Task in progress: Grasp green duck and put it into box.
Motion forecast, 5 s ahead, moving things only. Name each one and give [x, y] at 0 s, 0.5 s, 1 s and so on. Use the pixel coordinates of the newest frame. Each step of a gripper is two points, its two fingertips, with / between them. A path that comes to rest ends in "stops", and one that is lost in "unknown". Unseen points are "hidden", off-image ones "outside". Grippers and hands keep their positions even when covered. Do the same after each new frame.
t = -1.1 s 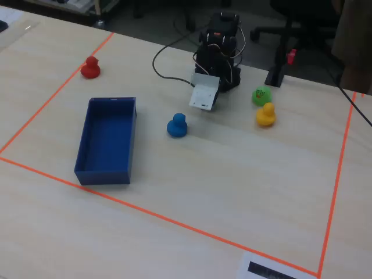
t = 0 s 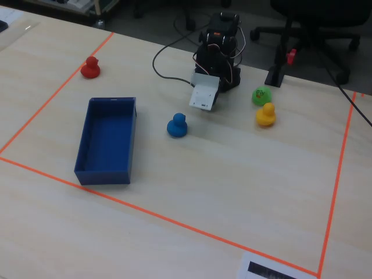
green rubber duck: [262, 96] [262, 96] [262, 96] [262, 96] [262, 96] [262, 96] [262, 96] hidden hidden hidden [253, 95]
gripper: [203, 110]/[204, 110] [203, 110]/[204, 110] [204, 110]/[204, 110] [202, 109]/[202, 109] [234, 92]/[245, 90] [263, 79]/[287, 77] [256, 90]/[282, 93] [247, 94]/[271, 98] [245, 92]/[270, 96] [246, 93]/[270, 97] [247, 96]/[252, 97]

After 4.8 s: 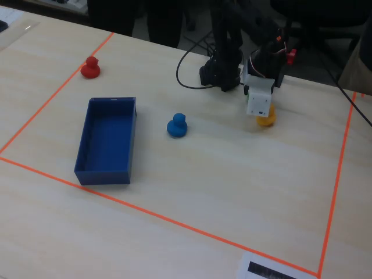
green rubber duck: [257, 97] [248, 93] [203, 91] [146, 93] [102, 106] [102, 122] [102, 138] [102, 145] stops
gripper: [247, 96]/[265, 99] [243, 95]/[247, 96] [222, 99]/[226, 99] [136, 84]/[139, 86] [97, 117]/[99, 119] [96, 132]/[98, 135] [100, 134]/[108, 141] [115, 103]/[115, 103] [197, 104]/[197, 104] [202, 110]/[202, 110] [202, 111]/[204, 111]

